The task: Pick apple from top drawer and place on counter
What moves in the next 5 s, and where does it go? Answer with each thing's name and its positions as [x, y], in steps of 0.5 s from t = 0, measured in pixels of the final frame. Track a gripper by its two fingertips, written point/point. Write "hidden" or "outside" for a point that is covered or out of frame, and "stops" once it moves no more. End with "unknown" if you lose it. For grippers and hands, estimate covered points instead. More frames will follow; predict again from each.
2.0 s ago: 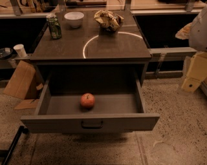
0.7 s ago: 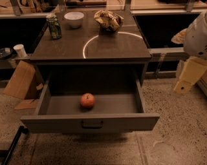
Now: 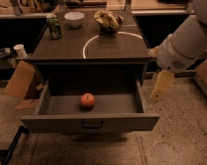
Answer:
robot gripper: [153, 102]/[149, 53] [139, 104]/[138, 61] [135, 106]/[134, 64] [128, 105]/[128, 67] [121, 106]/[121, 71] [115, 105]/[116, 73] [110, 104]/[112, 76] [104, 106]/[106, 77] [100, 109]/[102, 79] [96, 111]/[97, 81] [93, 112]/[93, 82]

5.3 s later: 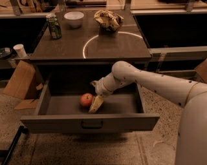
red apple: [88, 101] [87, 100] [87, 99] [92, 93] [99, 85] [98, 83] [98, 73] [99, 60] [98, 50] [96, 43] [96, 42]
robot gripper: [91, 112]/[91, 83] [88, 109]/[87, 90] [86, 107]/[86, 92] [91, 102]/[91, 85] [99, 94]/[97, 77] [98, 92]/[97, 74] [98, 83]/[97, 64] [97, 70]/[98, 52] [96, 59]/[97, 43] [94, 52]/[96, 37] [93, 50]/[97, 35]

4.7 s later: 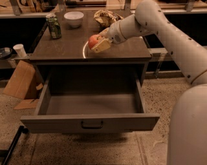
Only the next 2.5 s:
robot gripper: [93, 51]/[96, 36] [93, 50]/[97, 35] [93, 49]/[96, 35] [92, 50]/[98, 33] [91, 51]/[100, 31] [91, 51]/[101, 29]

